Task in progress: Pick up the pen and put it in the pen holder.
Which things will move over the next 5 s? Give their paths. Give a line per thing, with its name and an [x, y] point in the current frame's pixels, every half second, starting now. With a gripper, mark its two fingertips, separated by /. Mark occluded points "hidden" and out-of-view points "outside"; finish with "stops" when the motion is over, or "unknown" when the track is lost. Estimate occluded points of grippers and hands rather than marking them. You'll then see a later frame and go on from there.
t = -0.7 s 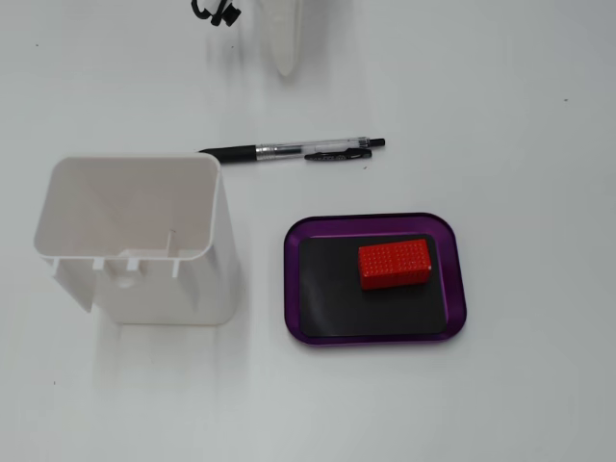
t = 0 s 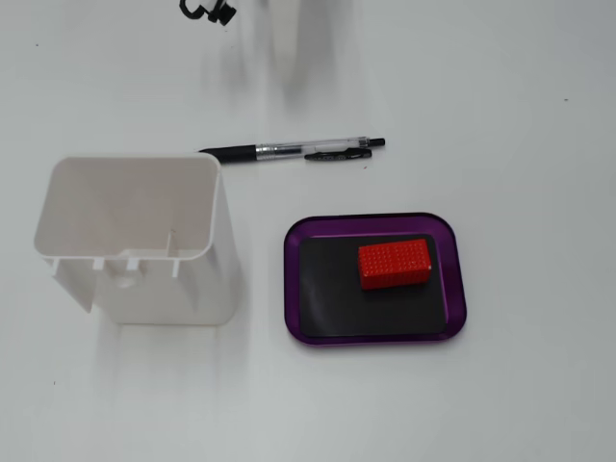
black and clear pen: [289, 150] [289, 150] [289, 150] [287, 144] [286, 126] [384, 131] [452, 138] [454, 138] [454, 138] [454, 137] [453, 126]
white robot gripper: [286, 84]/[287, 75] [344, 112]/[343, 100] [347, 151]/[346, 124] [330, 165]/[327, 134] [331, 138]/[329, 119] outside [360, 62]/[356, 46] [380, 103]/[377, 80] [390, 135]/[389, 104] [390, 141]/[390, 110] [404, 139]/[401, 117]

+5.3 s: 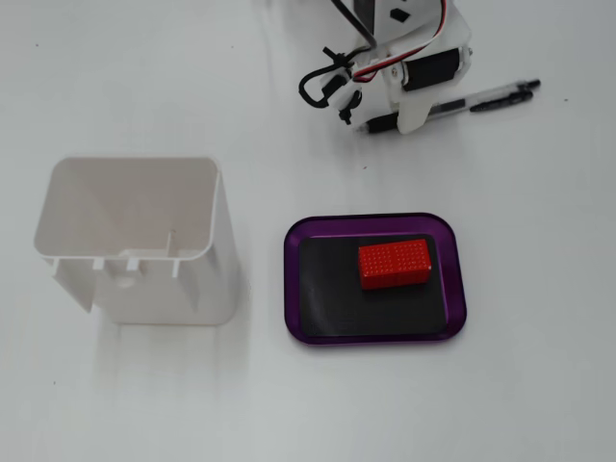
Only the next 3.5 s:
black and clear pen: [448, 107] [381, 75] [128, 10] [109, 85] [128, 97] [123, 226] stops
white robot gripper: [404, 133]/[402, 115] [348, 35]/[360, 21] outside outside [81, 33]/[104, 13] [50, 51]/[96, 27] outside outside

